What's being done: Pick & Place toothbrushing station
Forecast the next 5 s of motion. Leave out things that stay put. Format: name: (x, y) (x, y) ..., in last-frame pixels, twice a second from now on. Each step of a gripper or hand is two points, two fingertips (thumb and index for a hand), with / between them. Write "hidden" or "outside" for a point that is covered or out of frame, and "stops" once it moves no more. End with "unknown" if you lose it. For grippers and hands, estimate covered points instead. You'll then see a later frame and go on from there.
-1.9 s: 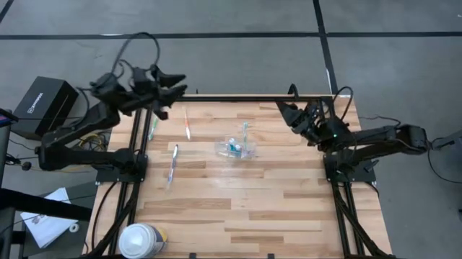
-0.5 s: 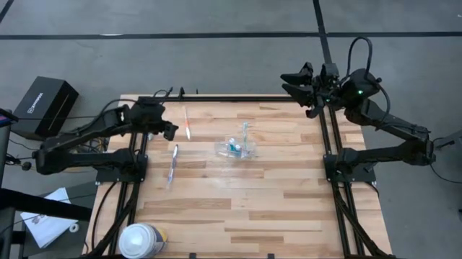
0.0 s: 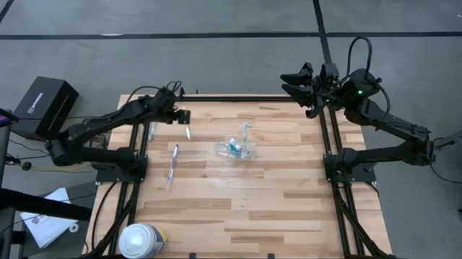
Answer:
orange and white toothbrush: (187, 124) (187, 124) (187, 124) (187, 124) (188, 124) (188, 123) (188, 123) (191, 121) (199, 117) (210, 110) (221, 103)
robot's left gripper: (180, 116)/(187, 117) (185, 119)/(193, 120) (182, 115)/(190, 115) (184, 117)/(191, 116) (188, 126)/(195, 125) (185, 120)/(192, 118) (187, 117)/(193, 115) (189, 117)/(192, 117) (203, 110)/(203, 110) (225, 92)/(225, 92) (221, 88)/(221, 88)
robot's right gripper: (283, 85)/(281, 77) (285, 86)/(282, 78) (288, 75)/(286, 68) (290, 81)/(286, 74) (292, 91)/(286, 83) (289, 90)/(284, 82) (287, 90)/(281, 83) (287, 90)/(281, 83) (288, 86)/(283, 79) (289, 83)/(284, 76) (292, 82)/(287, 75)

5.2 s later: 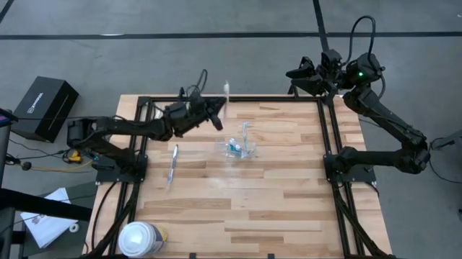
orange and white toothbrush: (226, 100) (215, 120) (215, 127) (219, 129) (224, 131) (228, 133) stops
robot's left gripper: (226, 98)/(226, 98) (216, 120)/(216, 120) (215, 126)/(215, 126) (222, 132)/(222, 132) (223, 135)/(224, 135) (221, 132)/(224, 138) (203, 127)/(208, 131) (188, 150)/(193, 149) (183, 172)/(190, 170) (177, 178)/(184, 177) (164, 180)/(173, 179)
robot's right gripper: (292, 80)/(287, 74) (289, 82)/(284, 76) (277, 89)/(272, 85) (278, 90)/(274, 86) (279, 92)/(274, 88) (280, 94)/(275, 89) (290, 87)/(284, 81) (305, 78)/(298, 72) (305, 86)/(298, 79) stops

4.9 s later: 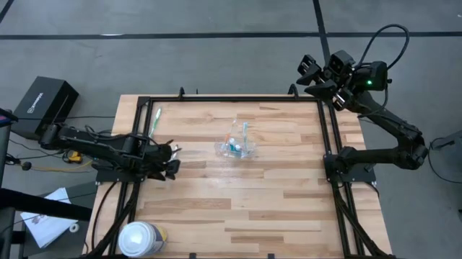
purple and white toothbrush: (173, 166) (173, 166) (173, 165) (176, 163) (187, 147) (197, 126) (208, 126) (205, 115) (204, 106) (205, 113) (207, 119)
robot's left gripper: (166, 181)/(175, 180) (165, 182)/(174, 181) (164, 182)/(173, 183) (176, 183)/(177, 183) (199, 166)/(199, 166) (203, 128)/(203, 128) (212, 140)/(212, 140) (209, 129)/(209, 129) (207, 122)/(207, 122) (206, 138)/(206, 138) (207, 139)/(207, 139)
robot's right gripper: (305, 88)/(298, 81) (305, 88)/(298, 81) (305, 88)/(298, 81) (304, 87)/(298, 81) (305, 88)/(298, 81) (304, 82)/(298, 75) (283, 71)/(280, 67) (257, 109)/(255, 107) (232, 122)/(229, 121) (216, 115)/(214, 115) (212, 124)/(211, 125)

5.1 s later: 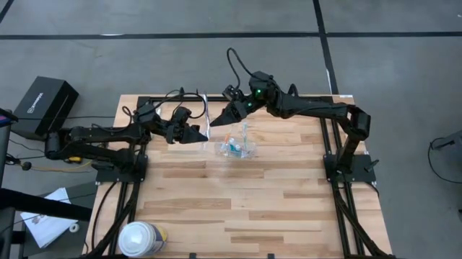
purple and white toothbrush: (207, 120) (206, 123) (207, 126) (208, 124) (211, 123) (210, 120) (211, 118) (213, 112) (217, 104) (217, 87) (214, 71)
robot's left gripper: (207, 139)/(207, 139) (205, 144)/(205, 144) (205, 145)/(205, 145) (209, 144)/(209, 144) (211, 144)/(211, 144) (208, 141)/(208, 141) (208, 144)/(208, 144) (207, 139)/(203, 141) (188, 121)/(181, 125) (195, 112)/(192, 115) (189, 84)/(191, 88)
robot's right gripper: (212, 123)/(210, 124) (211, 124)/(210, 125) (210, 122)/(209, 123) (207, 122)/(207, 123) (208, 123)/(207, 124) (208, 120)/(207, 121) (208, 120)/(208, 121) (211, 111)/(211, 111) (215, 109)/(215, 109) (216, 89)/(216, 89) (214, 65)/(214, 65)

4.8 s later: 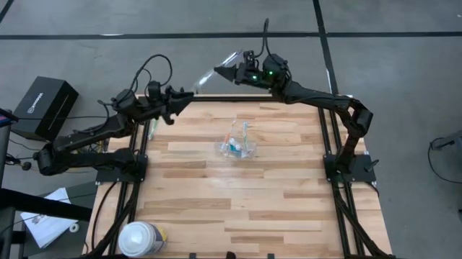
purple and white toothbrush: (215, 70) (214, 72) (212, 73) (211, 74) (211, 74) (211, 74) (211, 74) (211, 74) (211, 71) (211, 68) (203, 63)
robot's left gripper: (194, 93)/(193, 97) (189, 83)/(192, 88) (188, 81)/(193, 91) (195, 87)/(201, 100) (194, 76)/(201, 89) (200, 80)/(206, 91) (199, 78)/(204, 88) (200, 79)/(202, 83) (200, 79)/(202, 82) (200, 79)/(200, 80) (195, 76)/(195, 77)
robot's right gripper: (215, 69)/(215, 69) (212, 69)/(212, 69) (211, 72)/(211, 72) (210, 73)/(210, 73) (210, 73)/(210, 73) (210, 72)/(210, 72) (210, 72)/(210, 72) (211, 71)/(210, 71) (211, 71)/(211, 71) (212, 69)/(211, 70) (220, 55)/(218, 58)

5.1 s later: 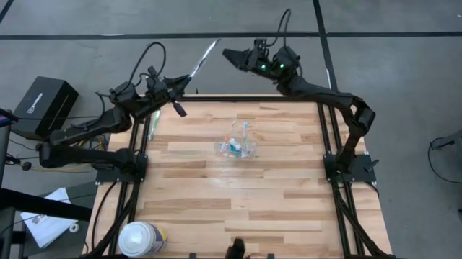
purple and white toothbrush: (201, 63) (200, 103) (192, 132) (185, 139) (192, 135) (196, 136) (201, 136) (205, 135) (206, 132) stops
operator's hand: outside (276, 257)/(274, 249) (300, 257)/(298, 249) (301, 257)/(299, 248) (306, 256)/(305, 246) (308, 255)/(307, 245) (309, 254)/(309, 243) (310, 253)/(310, 242) (309, 254)/(309, 243) stops
robot's left gripper: (190, 76)/(190, 76) (190, 107)/(190, 107) (182, 136)/(182, 136) (182, 137)/(182, 137) (192, 134)/(192, 134) (199, 133)/(199, 133) (201, 135)/(201, 135) (205, 135)/(205, 135) (206, 132)/(206, 132) (207, 132)/(207, 132) (209, 135)/(210, 135)
robot's right gripper: (225, 50)/(222, 53) (262, 20)/(257, 22) (278, 17)/(273, 19) (278, 20)/(273, 20) (282, 22)/(276, 21) stops

